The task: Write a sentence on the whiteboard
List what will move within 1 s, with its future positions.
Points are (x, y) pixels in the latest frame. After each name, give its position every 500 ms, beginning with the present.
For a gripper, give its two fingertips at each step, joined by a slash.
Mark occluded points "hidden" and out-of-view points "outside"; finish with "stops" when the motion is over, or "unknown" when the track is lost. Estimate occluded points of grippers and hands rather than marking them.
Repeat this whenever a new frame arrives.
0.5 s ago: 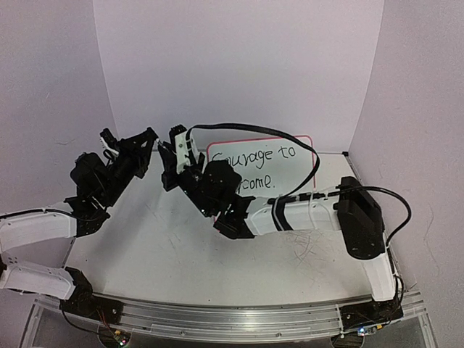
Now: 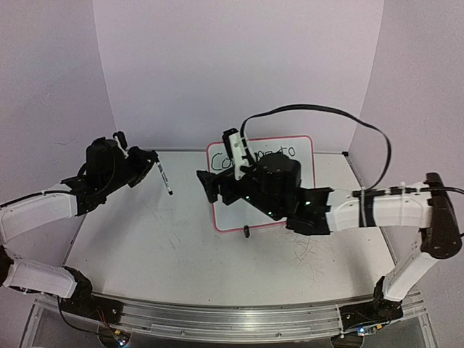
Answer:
white marker with black cap: (164, 177) (160, 228) (161, 237)
left gripper: (157, 159)/(155, 154) (161, 214)/(161, 207) (160, 192)/(160, 183)
right gripper: (197, 174)/(200, 171) (296, 123)/(299, 119) (336, 95)/(339, 91)

